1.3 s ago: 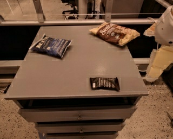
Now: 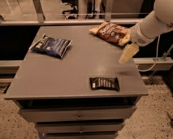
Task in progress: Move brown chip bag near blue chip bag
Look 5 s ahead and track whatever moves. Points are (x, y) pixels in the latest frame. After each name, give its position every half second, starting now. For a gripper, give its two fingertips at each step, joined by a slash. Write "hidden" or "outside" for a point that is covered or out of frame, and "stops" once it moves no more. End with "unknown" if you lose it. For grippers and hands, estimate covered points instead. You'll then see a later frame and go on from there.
brown chip bag: (114, 34) (114, 34) (114, 34) (114, 33) (113, 33) (111, 32) (104, 33) (96, 28) (86, 29) (74, 33) (65, 33)
robot gripper: (121, 62)/(123, 33) (117, 54)/(122, 31) (112, 46)/(121, 29) (115, 43)/(121, 31) (117, 40)/(121, 33) (118, 37)/(120, 34) (113, 29)/(115, 28) (107, 24)/(109, 22) (96, 25)/(98, 23) (85, 27)/(87, 25) (76, 29)/(78, 27)

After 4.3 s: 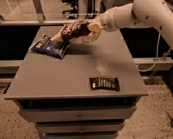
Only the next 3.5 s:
brown chip bag: (77, 32) (68, 33) (59, 34) (53, 35) (52, 36) (50, 38) stops
blue chip bag: (51, 46) (49, 47) (47, 47) (45, 48) (43, 49) (41, 49) stops
robot gripper: (88, 27)/(90, 25) (79, 28)/(81, 26) (70, 30)/(72, 28) (64, 32)/(66, 30) (63, 36)/(65, 34) (61, 39)/(63, 36) (58, 44)/(63, 34) (57, 49)/(64, 32)

